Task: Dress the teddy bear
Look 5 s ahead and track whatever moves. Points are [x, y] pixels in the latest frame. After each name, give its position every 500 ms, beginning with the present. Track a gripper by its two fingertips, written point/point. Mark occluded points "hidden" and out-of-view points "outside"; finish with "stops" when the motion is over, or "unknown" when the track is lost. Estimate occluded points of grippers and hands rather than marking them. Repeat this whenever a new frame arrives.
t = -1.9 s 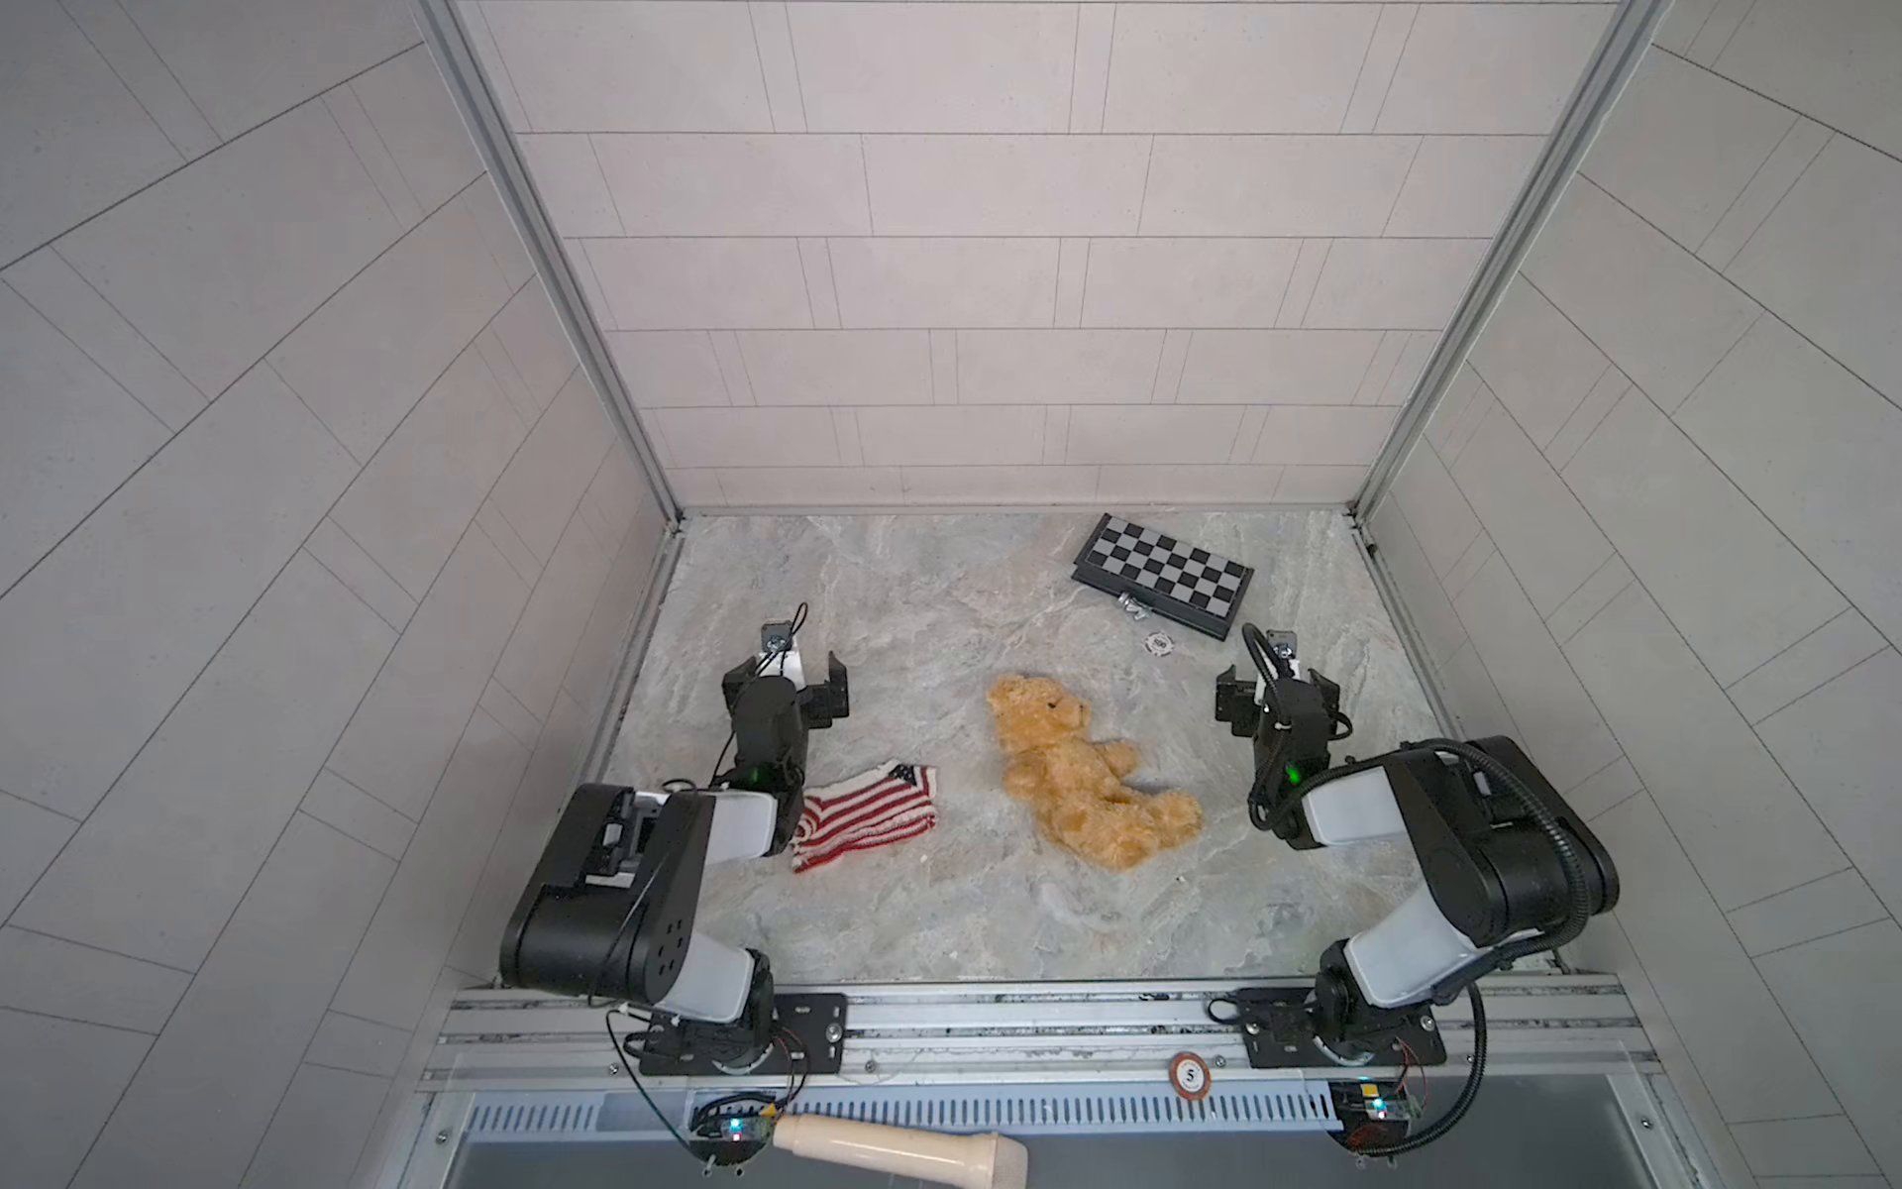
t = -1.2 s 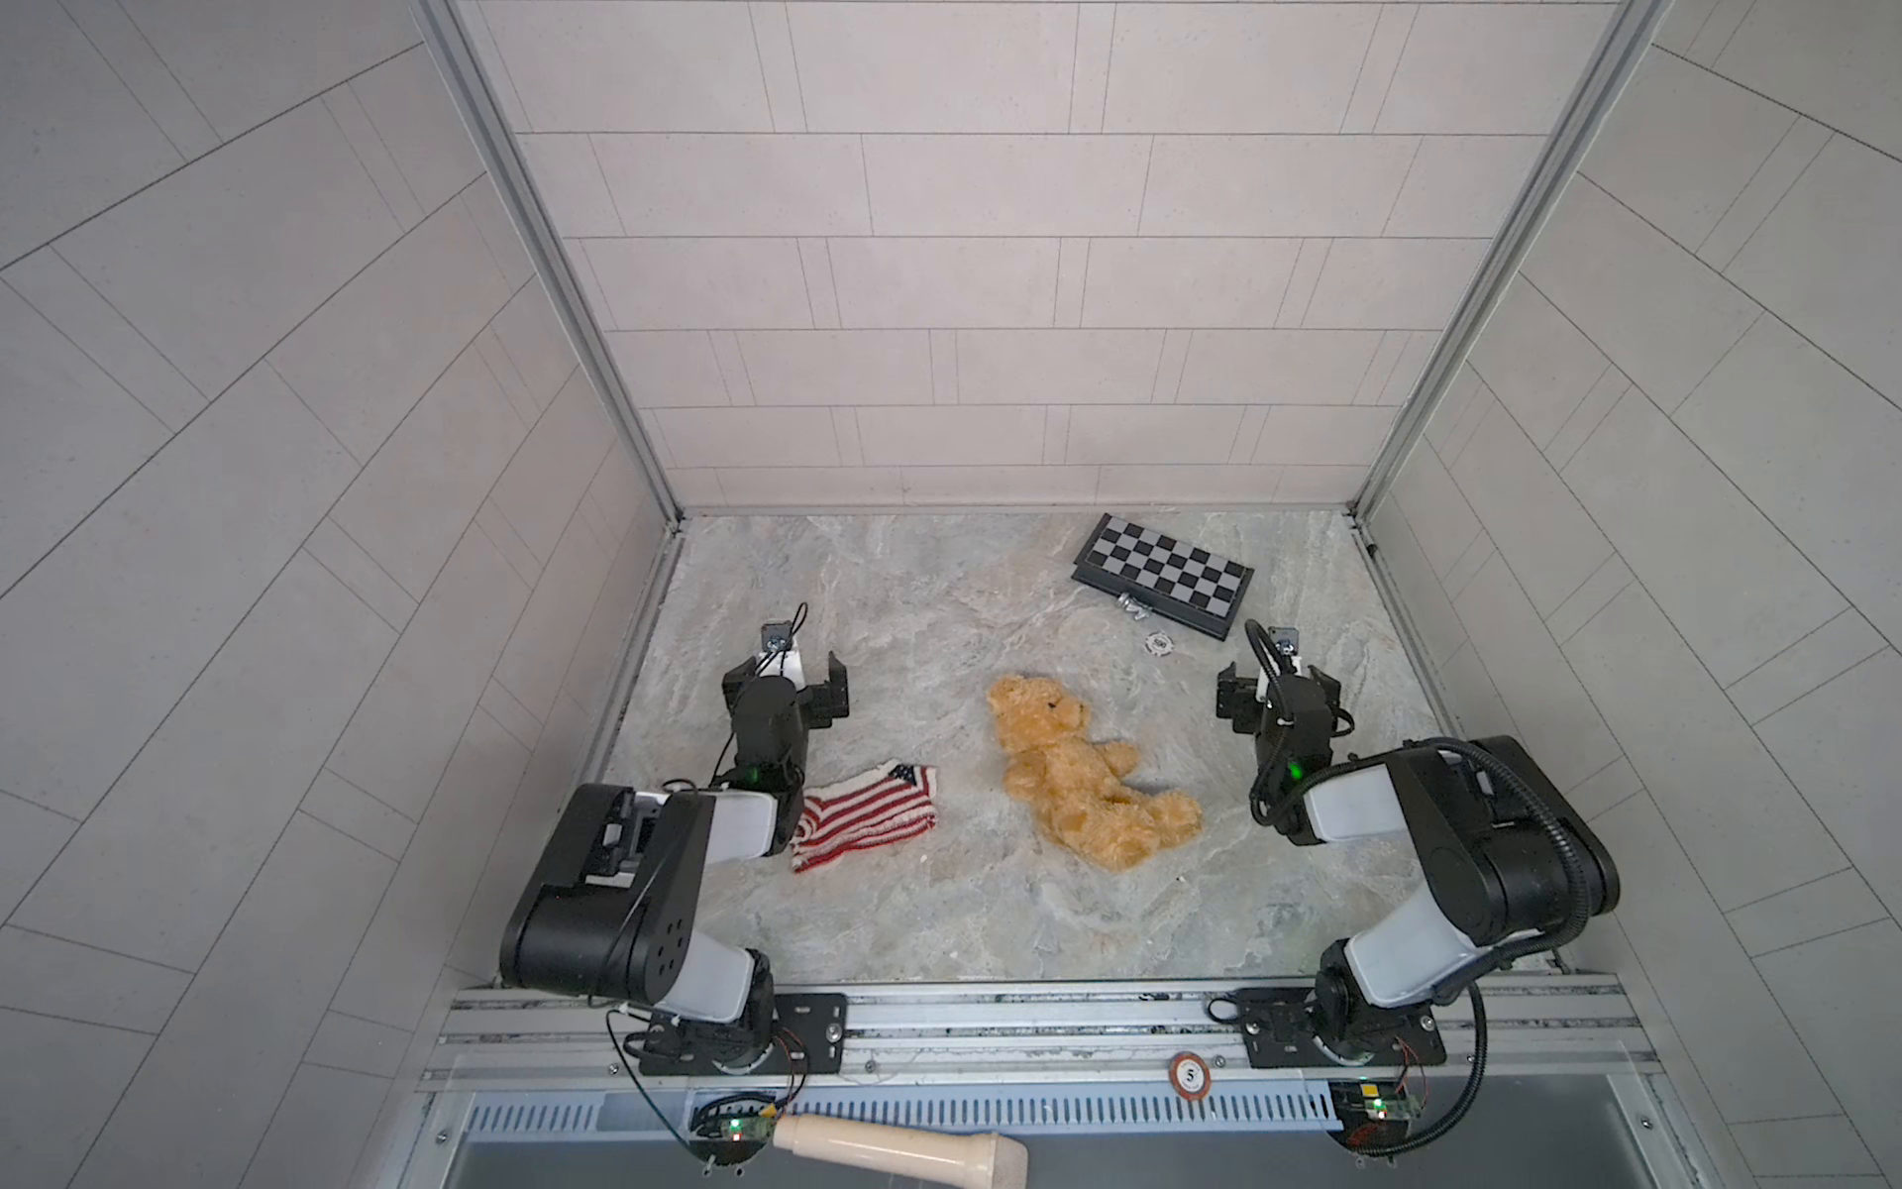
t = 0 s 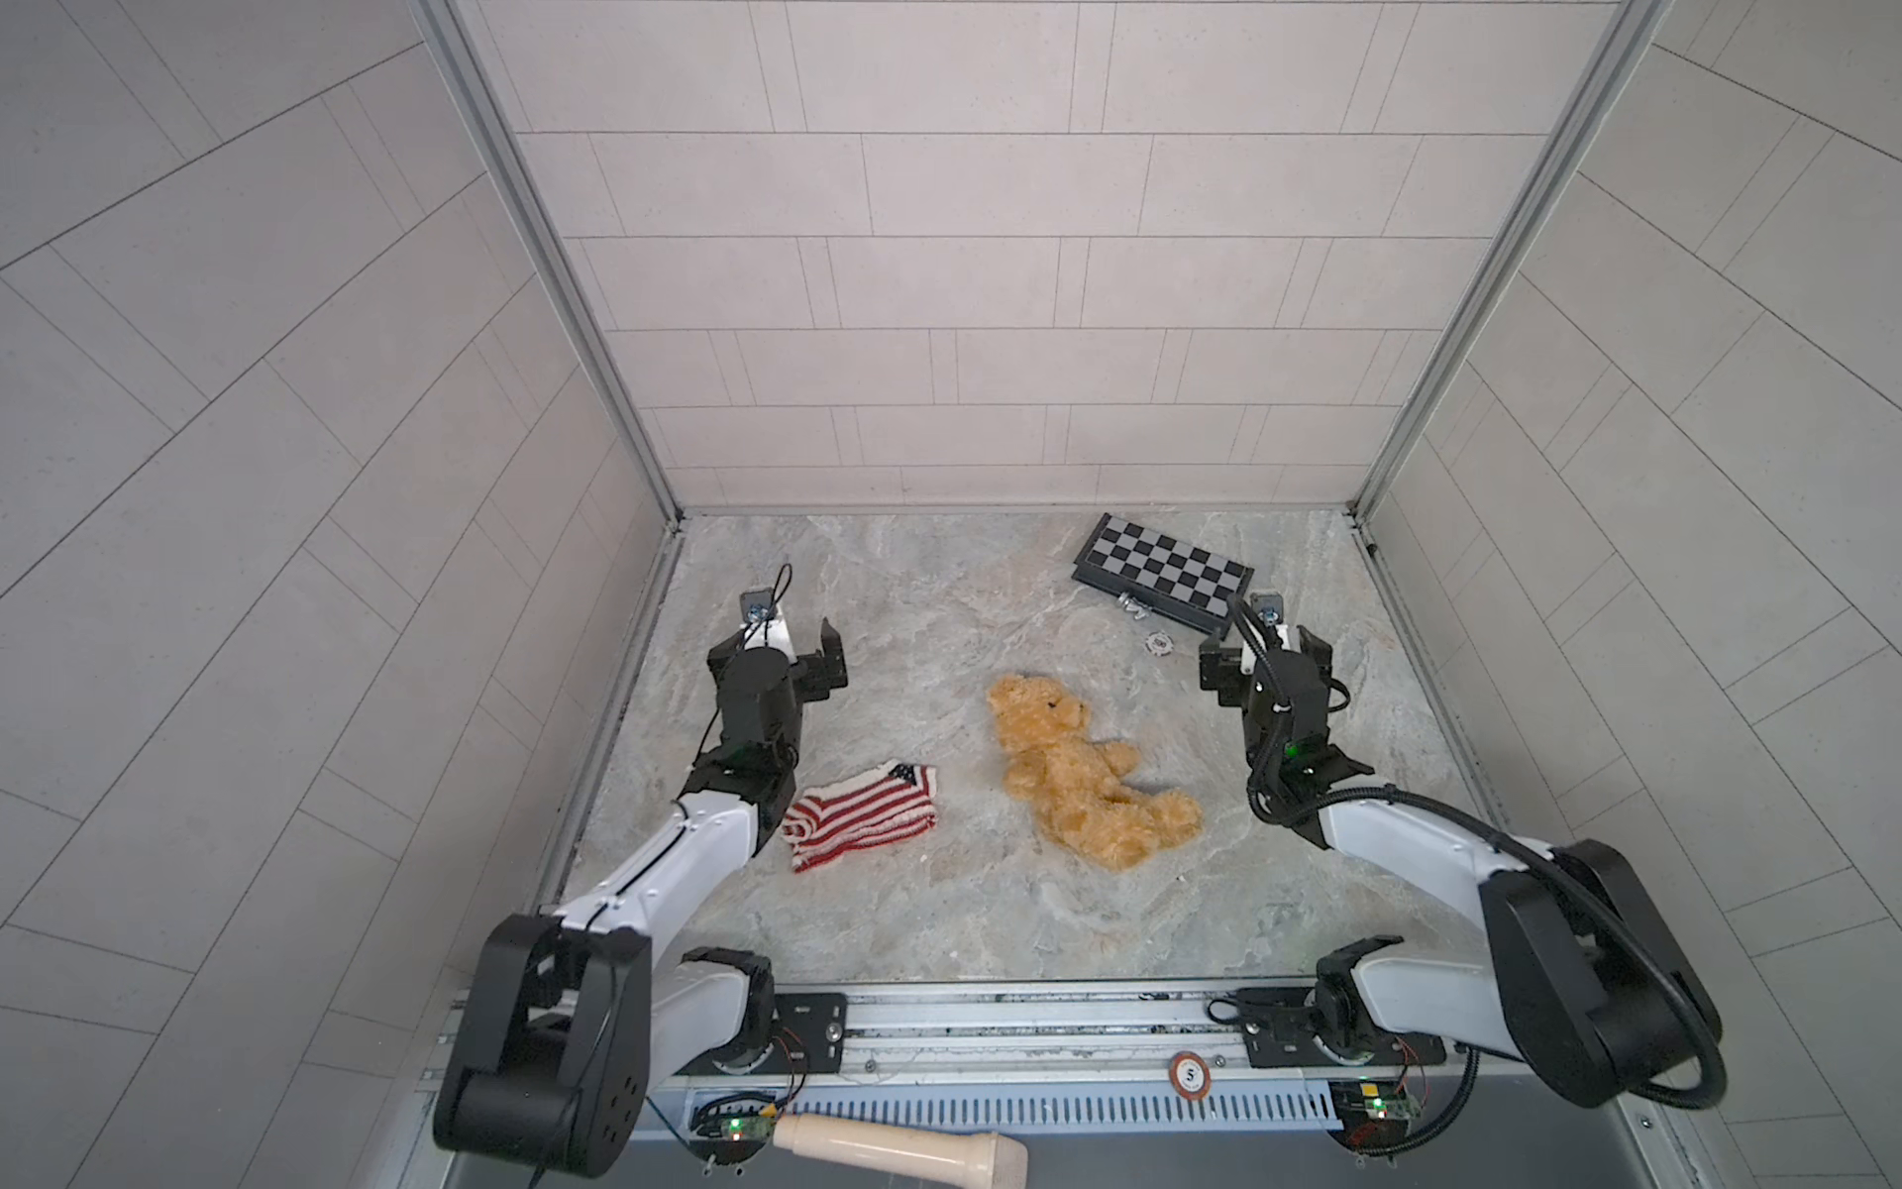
brown teddy bear: [1082, 776] [1082, 776] [1082, 776] [1068, 792] [1055, 809] [1073, 809] [1097, 801] [1107, 799] [1094, 805] [1092, 817] [1082, 814]
red and white striped sweater: [862, 814] [862, 814] [862, 814] [862, 813] [862, 811] [859, 811] [894, 789] [922, 771] [931, 766] [942, 762] [957, 761]
left gripper: [734, 627]/[826, 618] [915, 746]/[921, 699] [889, 803]/[895, 764] [881, 816]/[890, 779] [874, 829]/[886, 794] [879, 819]/[888, 791] [902, 782]/[908, 764] [922, 755]/[924, 744] [931, 747]/[932, 737] [942, 739]/[942, 730] [972, 740]/[972, 731]
right gripper: [1213, 624]/[1305, 624] [1117, 690]/[1162, 654] [1025, 791]/[1067, 758] [1037, 816]/[1065, 785] [1049, 841]/[1064, 811] [1057, 839]/[1074, 811] [1054, 793]/[1070, 769] [1050, 767]/[1064, 748] [1043, 783]/[1056, 766] stops

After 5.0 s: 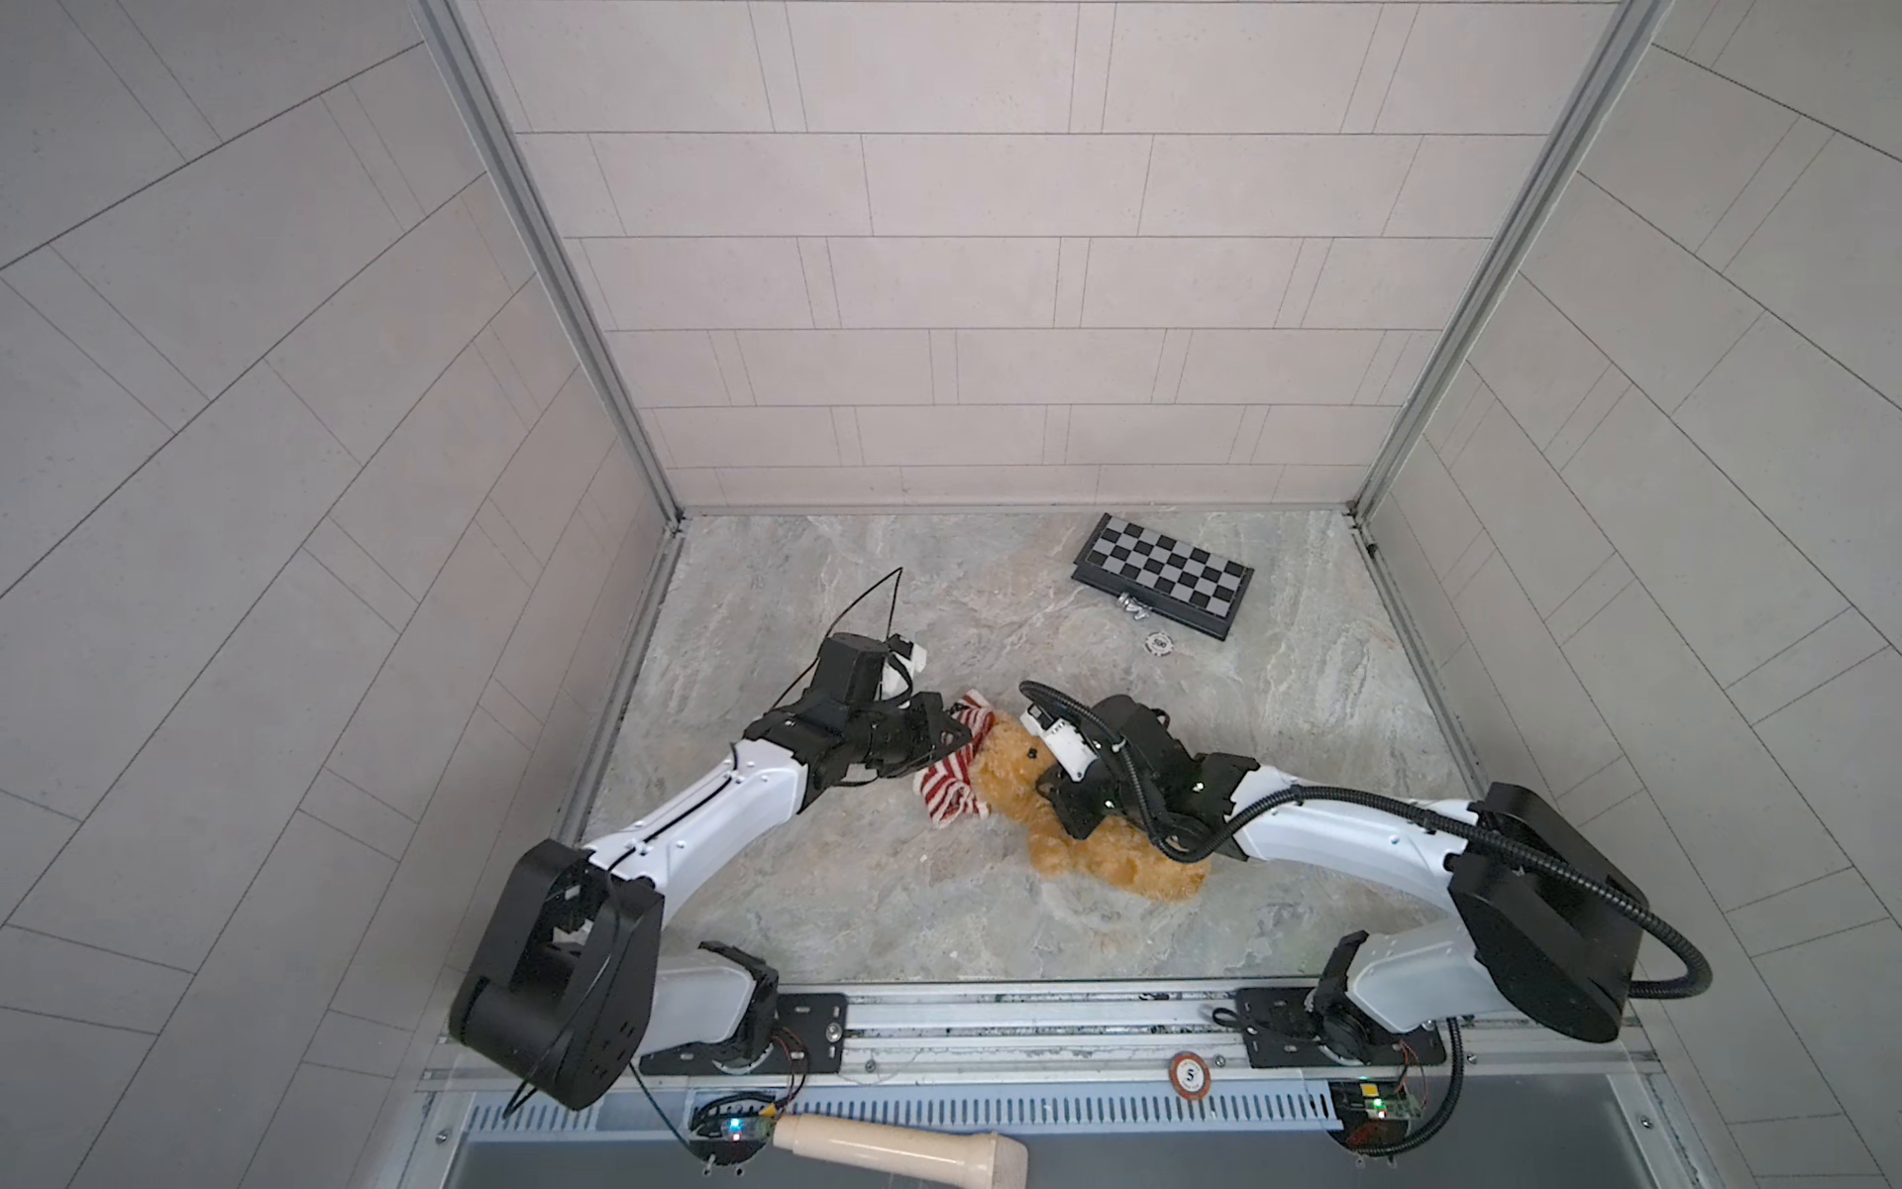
brown teddy bear: [1082, 814] [1129, 823] [1090, 823] [1075, 811] [1090, 811] [1113, 807] [1115, 817] [1127, 831] [1145, 824] [1137, 836] [1129, 848]
red and white striped sweater: [957, 761] [960, 758] [960, 763] [955, 754] [959, 757] [979, 772] [978, 776] [972, 781] [976, 791] stops
left gripper: [972, 740]/[972, 731] [939, 737]/[939, 728] [961, 742]/[961, 733] [987, 755]/[987, 746] [990, 748]/[990, 740] [985, 756]/[985, 747] [996, 744]/[996, 735] [987, 749]/[987, 740] [957, 777]/[958, 765] [970, 780]/[972, 770] [982, 783]/[987, 774]
right gripper: [1037, 785]/[1049, 773] [1085, 797]/[1094, 782] [1048, 807]/[1059, 792] [1031, 797]/[1043, 782] [1047, 791]/[1057, 776] [1069, 784]/[1078, 769] [1071, 804]/[1080, 789] [1082, 827]/[1091, 812] [1100, 806]/[1109, 791] [1090, 821]/[1100, 805] [1080, 835]/[1091, 818]

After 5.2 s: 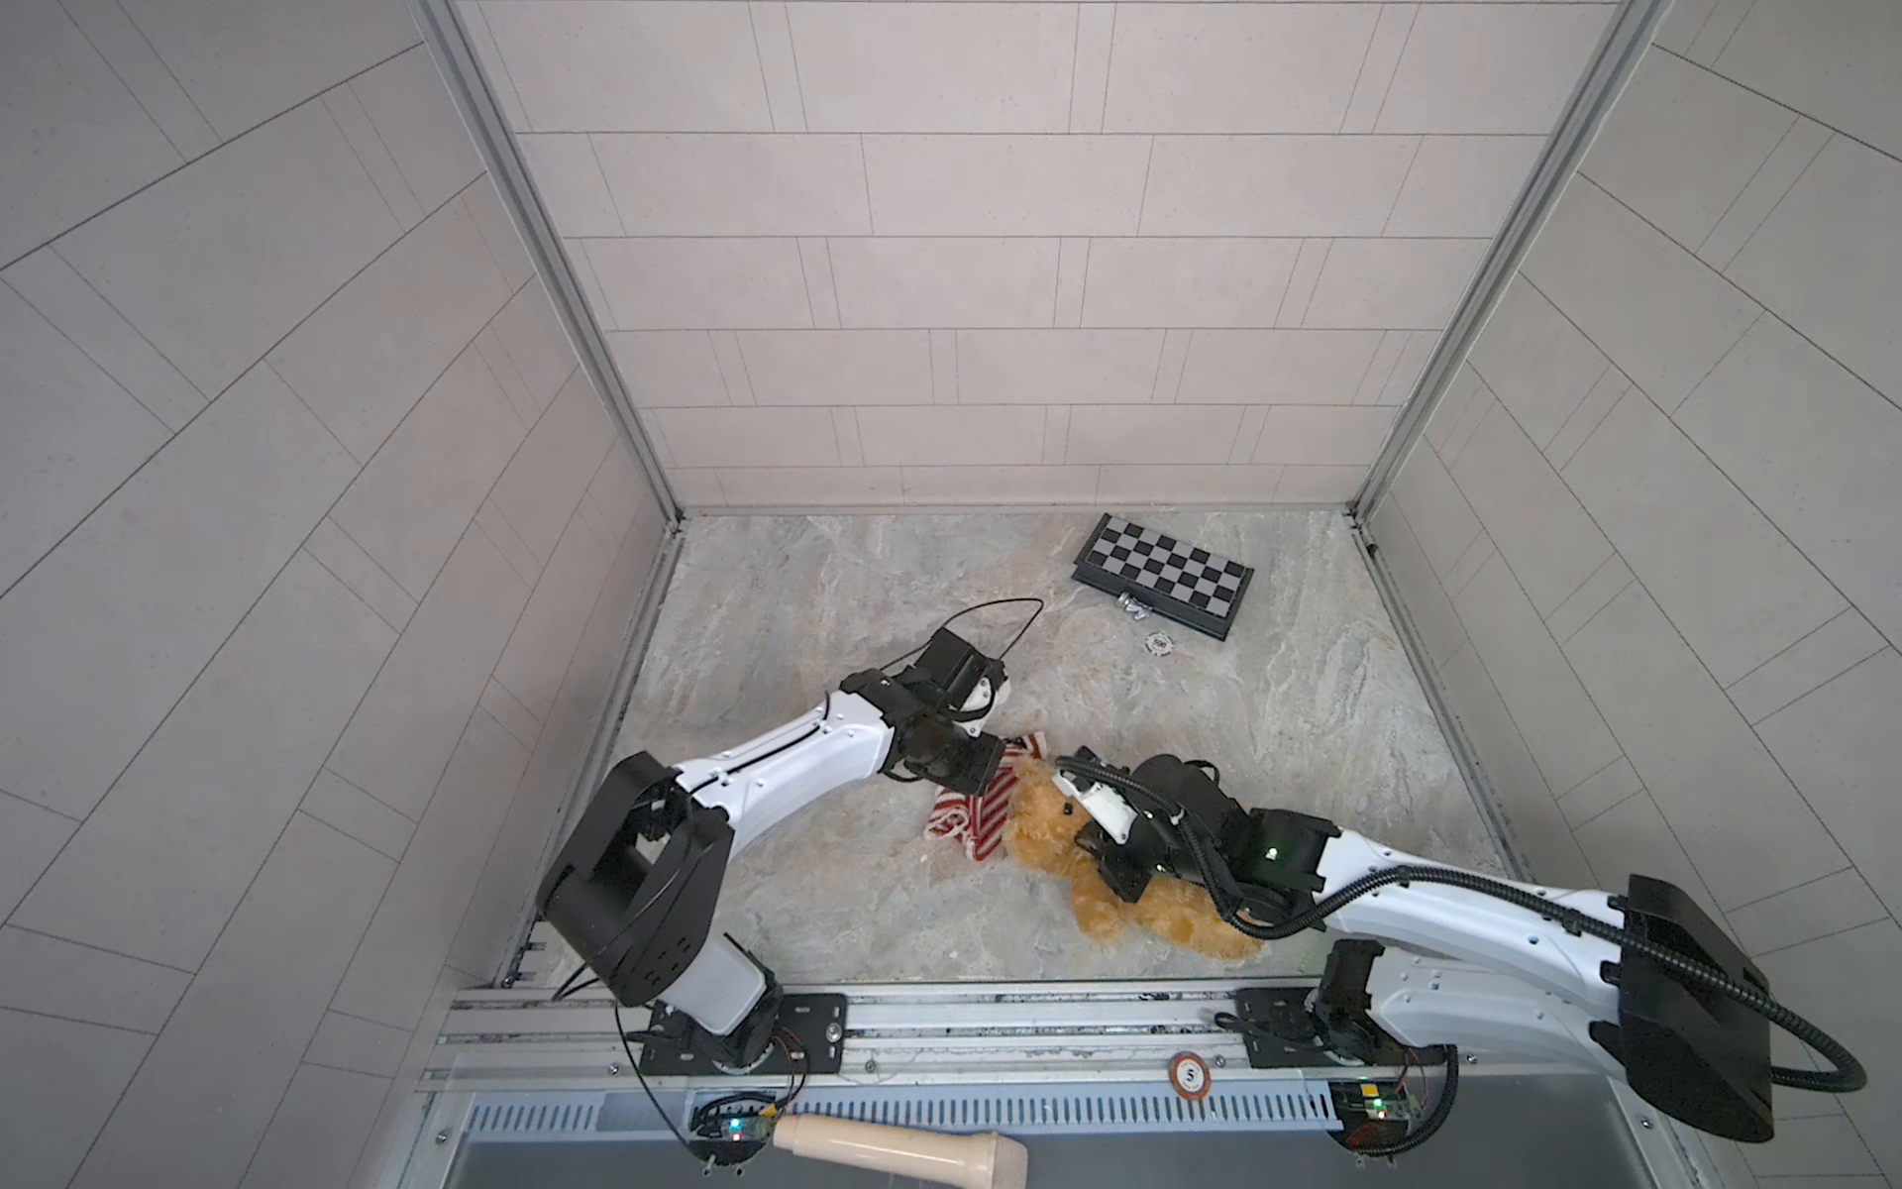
brown teddy bear: [1126, 853] [1108, 841] [1116, 842] [1114, 853] [1107, 868] [1104, 873] [1099, 864] [1092, 847] [1085, 841] stops
red and white striped sweater: [984, 797] [984, 794] [986, 794] [981, 794] [979, 792] [977, 791] [974, 788] [972, 783] [973, 766] [987, 752] [996, 741]
left gripper: [987, 785]/[993, 776] [978, 788]/[981, 779] [983, 782]/[985, 773] [979, 779]/[979, 770] [979, 779]/[979, 770] [971, 775]/[971, 766] [973, 772]/[973, 763] [984, 770]/[984, 761] [999, 772]/[999, 761] [1010, 767]/[1010, 755] [1021, 760]/[1021, 749]
right gripper: [1076, 841]/[1088, 823] [1049, 853]/[1088, 817] [1010, 809]/[1045, 772] [1009, 848]/[1041, 809] [1007, 883]/[1037, 844] [1007, 875]/[1032, 840] [1007, 845]/[1025, 815] [1007, 807]/[1020, 782] [1002, 793]/[1014, 766] [1010, 782]/[1019, 758] [1014, 770]/[1020, 754]

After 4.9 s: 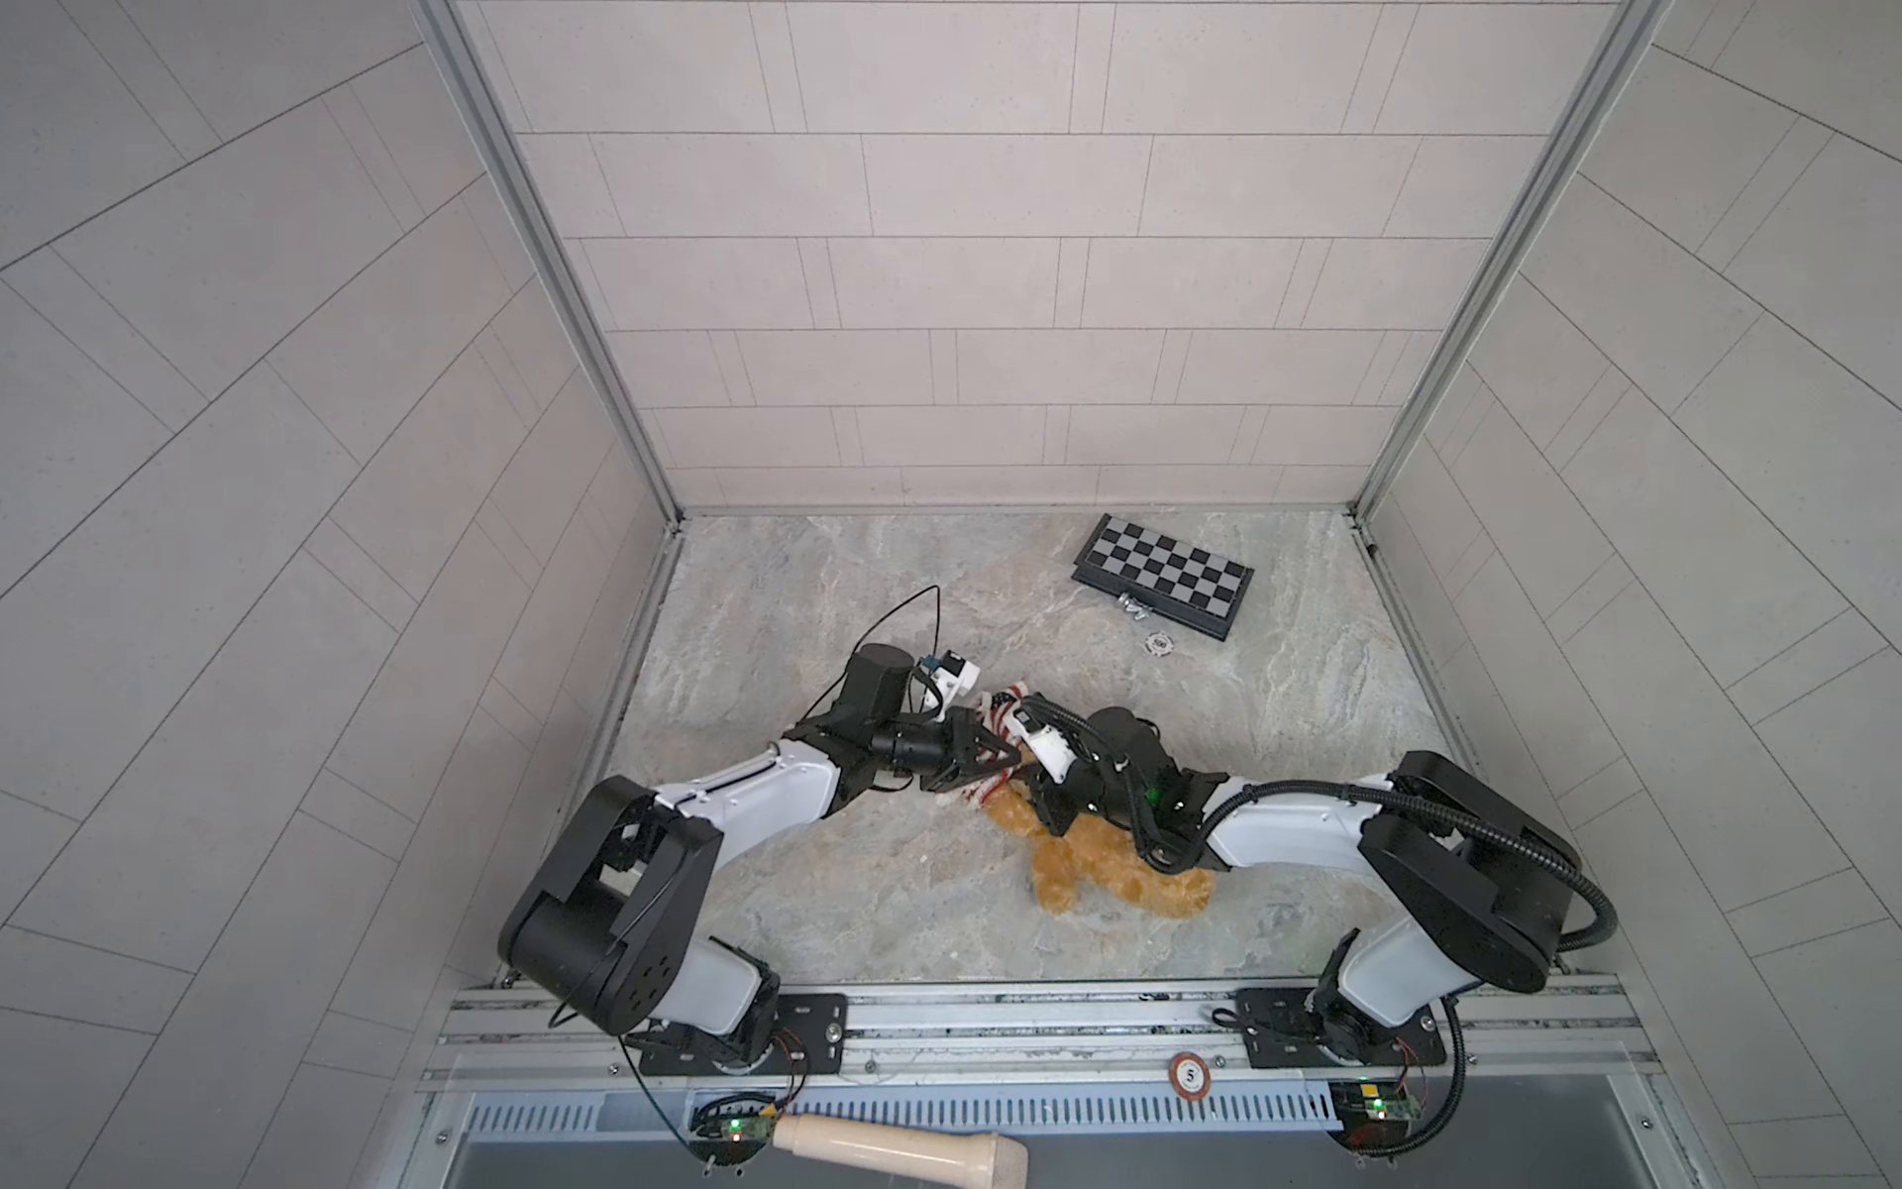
brown teddy bear: [1085, 835] [1085, 818] [1085, 779] [1087, 760] [1097, 737] [1094, 734] [1094, 734] [1094, 734] [1090, 734] [1086, 734] [1030, 725]
red and white striped sweater: [996, 746] [996, 721] [1012, 688] [1021, 676] [1040, 672] [1040, 699] [1034, 702] [1034, 702] [1029, 698] [1024, 693] [996, 688]
left gripper: [1019, 764]/[1019, 752] [1027, 747]/[1027, 735] [1021, 736]/[1021, 726] [1034, 727]/[1034, 718] [1010, 699]/[1010, 690] [1013, 660]/[1013, 651] [1013, 702]/[1019, 675] [1018, 706]/[1024, 677] [1019, 699]/[1024, 674] [1019, 689]/[1023, 670] [998, 680]/[999, 666]
right gripper: [1013, 773]/[1019, 755] [1016, 760]/[1024, 748] [1021, 741]/[1030, 729] [1027, 735]/[1036, 723] [1058, 734]/[1067, 722] [1082, 761]/[1091, 746] [1073, 761]/[1082, 746] [1073, 758]/[1082, 744] [1066, 754]/[1077, 738] [1057, 750]/[1071, 732] [1038, 754]/[1058, 703]

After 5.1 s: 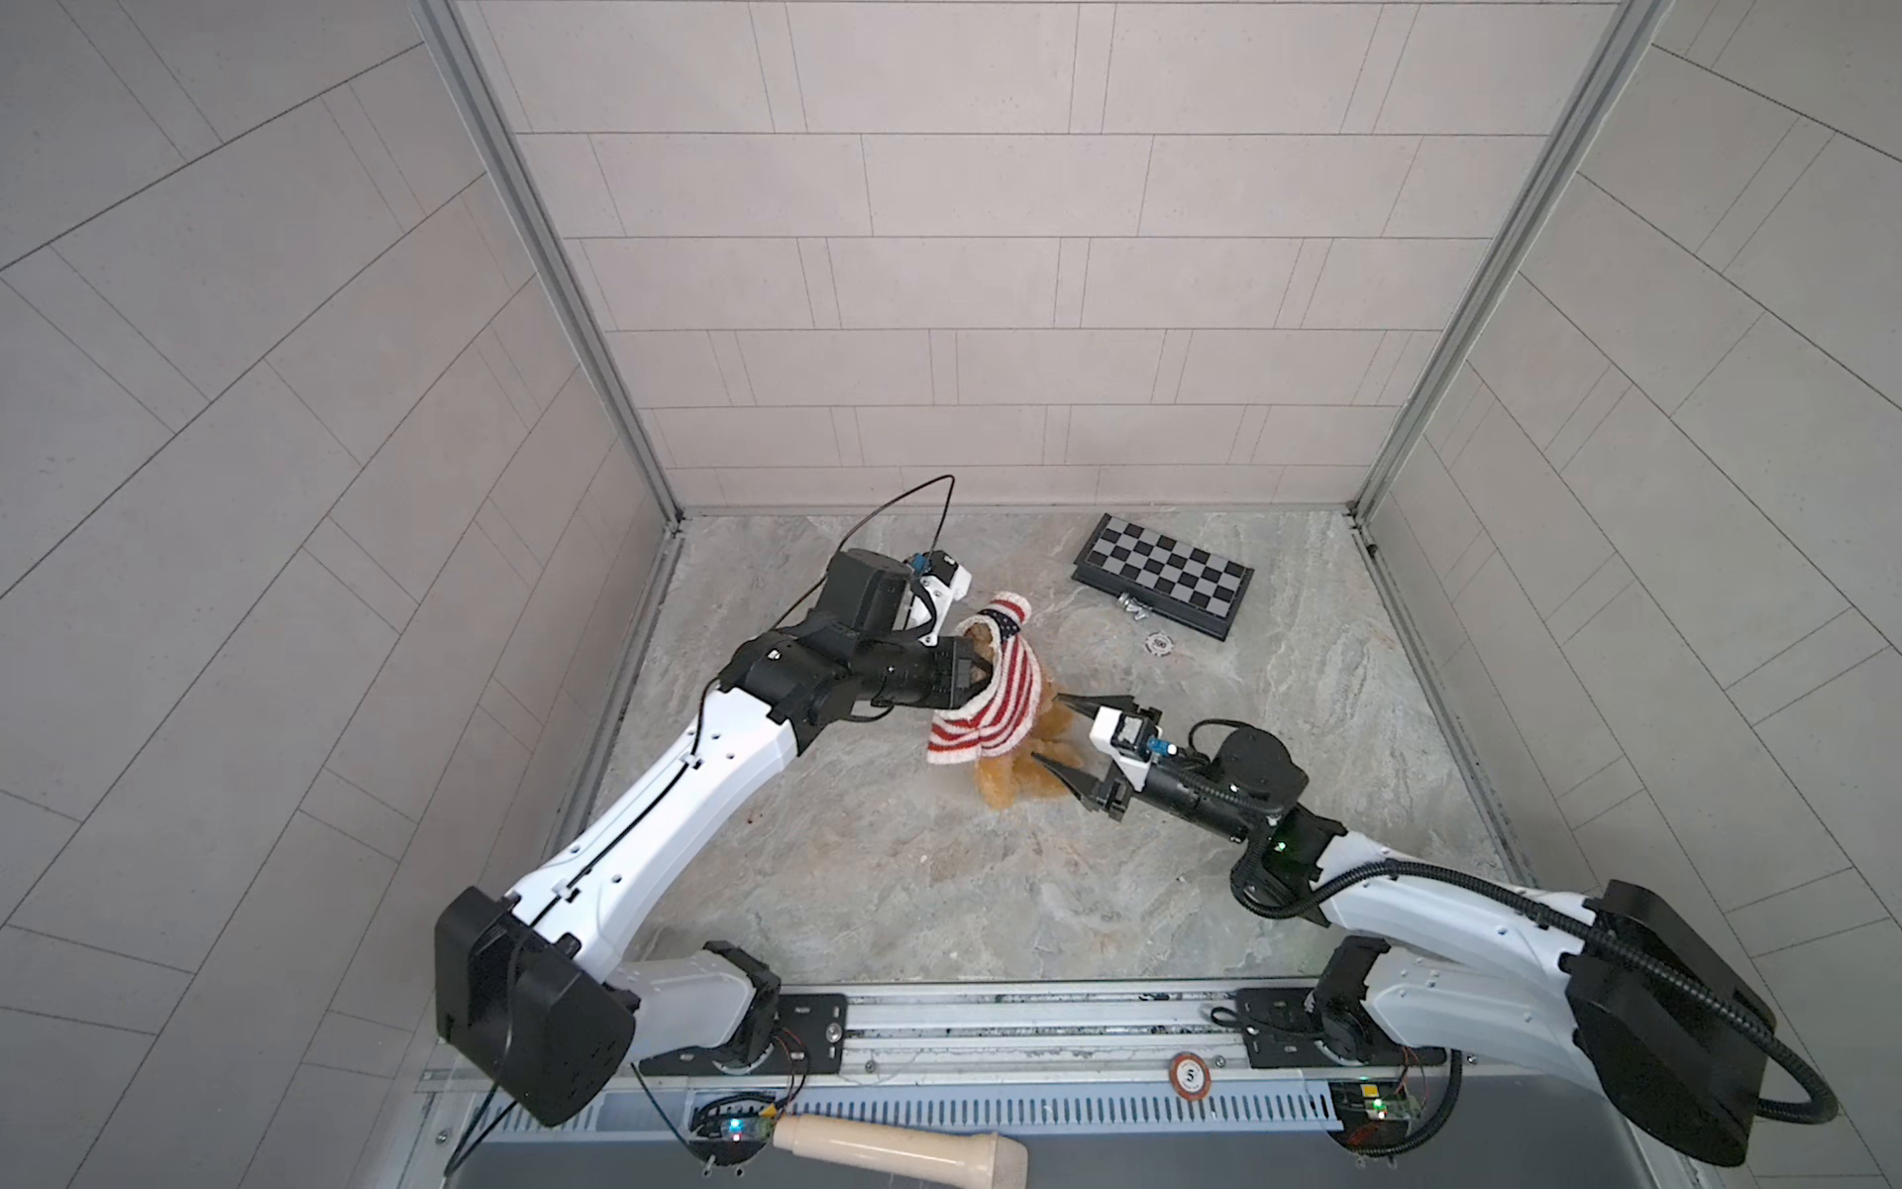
brown teddy bear: [1016, 722] [1016, 722] [1016, 725] [1012, 715] [1011, 704] [1016, 697] [1021, 691] [1018, 690] [1019, 699] [1024, 734] [1030, 774]
red and white striped sweater: [990, 687] [987, 693] [992, 700] [996, 699] [996, 692] [996, 685] [996, 679] [996, 675] [993, 680] [1000, 710] [1009, 748]
left gripper: [993, 678]/[993, 666] [993, 684]/[993, 672] [983, 686]/[983, 674] [984, 693]/[984, 681] [985, 690]/[985, 678] [983, 680]/[983, 668] [981, 671]/[981, 659] [983, 662]/[983, 650] [984, 662]/[984, 650] [992, 696]/[994, 684] [1002, 738]/[1008, 726]
right gripper: [1034, 755]/[1055, 696] [1013, 731]/[1022, 702] [1028, 731]/[1035, 716] [1040, 707]/[1046, 692] [1030, 702]/[1037, 685] [1013, 722]/[1021, 706] [996, 742]/[1005, 727] [1000, 765]/[1009, 753] [1030, 765]/[1049, 732] [1054, 750]/[1069, 713] [1075, 732]/[1082, 699]

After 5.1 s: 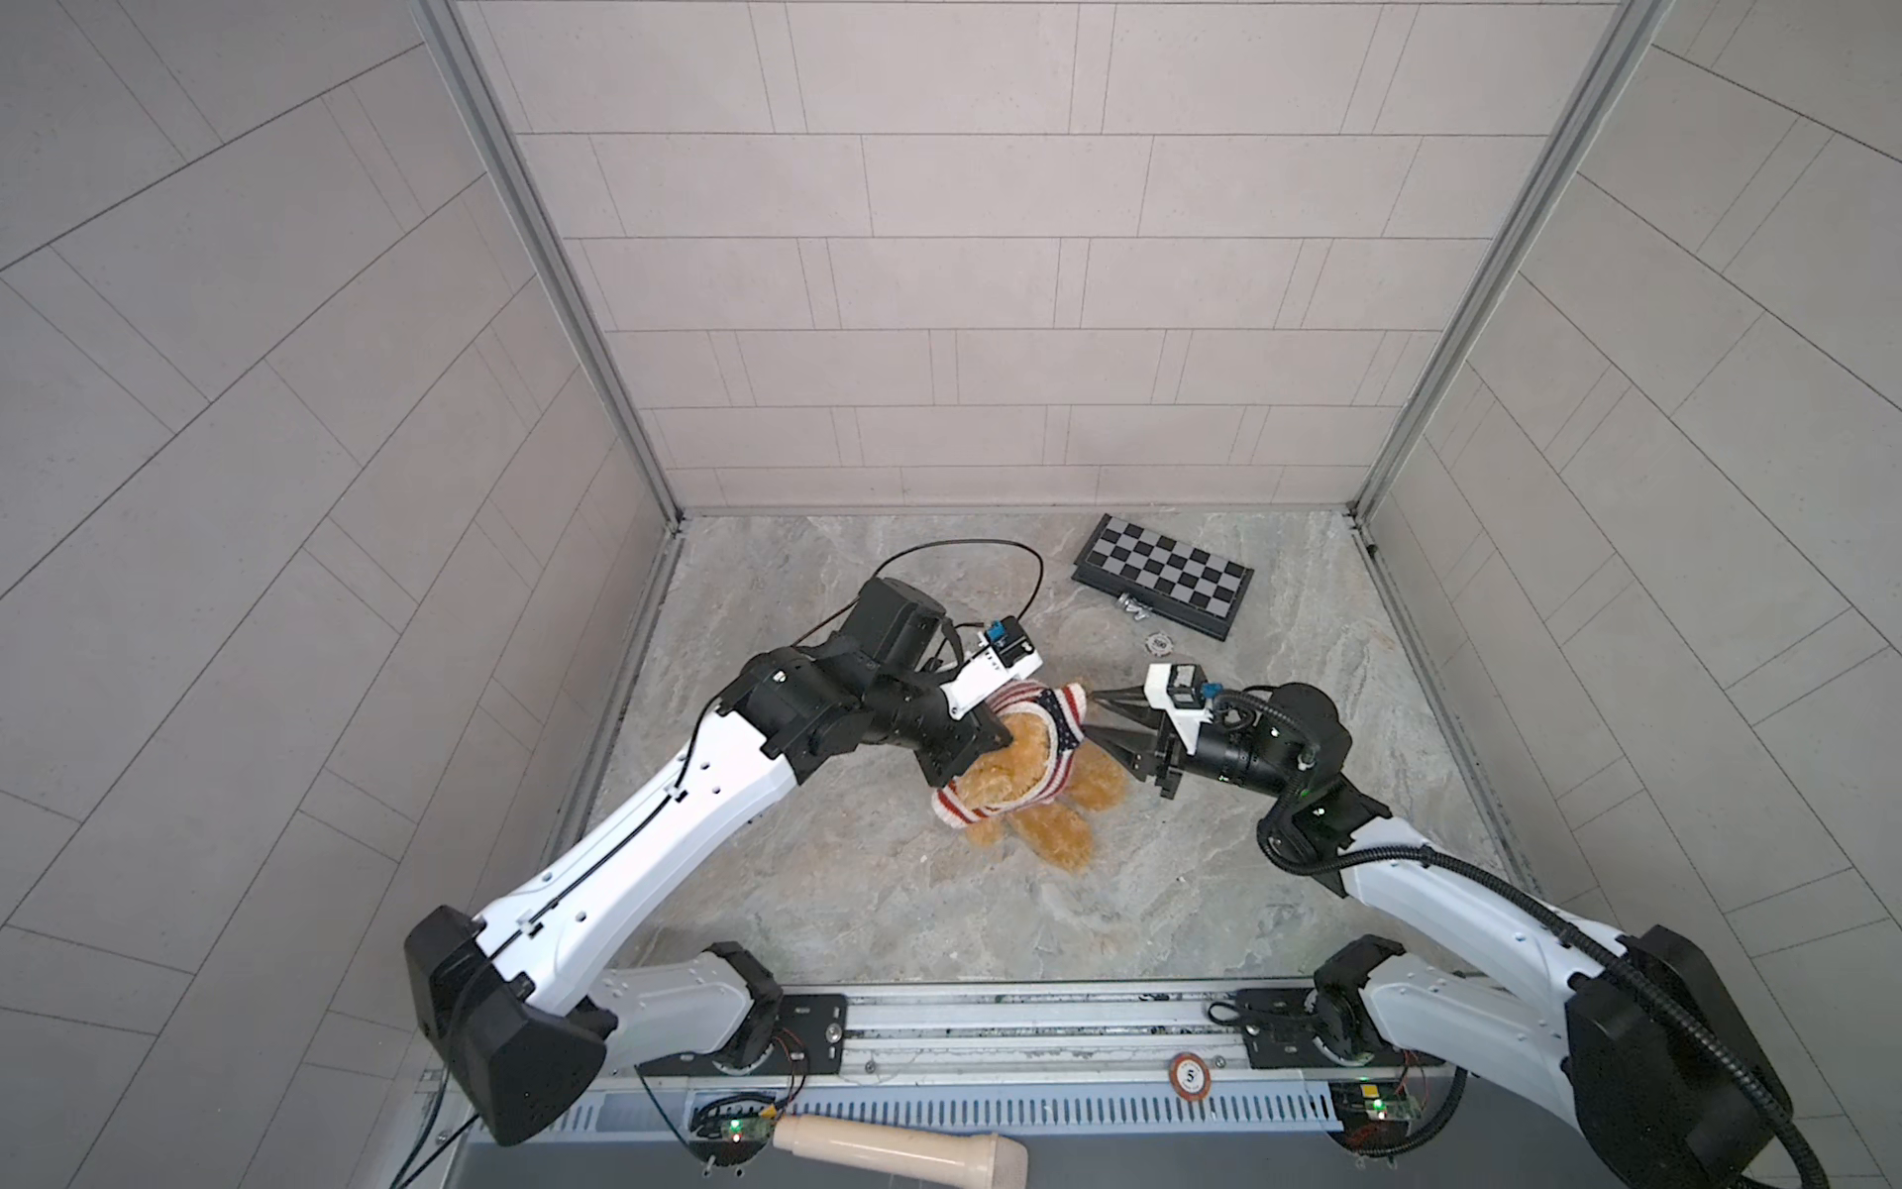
brown teddy bear: [1031, 782] [1029, 782] [1025, 774] [1016, 749] [1022, 788] [1035, 770] [1048, 753] [1054, 710] [1049, 677] [1013, 641] [981, 663]
red and white striped sweater: [1010, 755] [1009, 755] [1008, 752] [1010, 743] [1010, 785] [1020, 763] [1031, 742] [1038, 708] [1043, 680] [1001, 661] [981, 696]
left gripper: [1004, 746]/[1010, 734] [1003, 744]/[1009, 732] [1003, 742]/[1009, 730] [1007, 737]/[1013, 725] [1013, 737]/[1019, 725] [1015, 730]/[1019, 718] [1016, 723]/[1019, 711] [1016, 708]/[1016, 697] [1016, 696]/[1016, 687] [994, 626]/[994, 614] [981, 636]/[981, 624]
right gripper: [1079, 728]/[1085, 696] [1070, 732]/[1081, 696] [1063, 716]/[1076, 685] [1061, 663]/[1067, 654] [1064, 752]/[1070, 737] [1060, 764]/[1077, 736] [1055, 775]/[1084, 734] [1082, 731]/[1091, 719] [1082, 701]/[1091, 686] [1060, 754]/[1077, 714] [1019, 740]/[1043, 699]

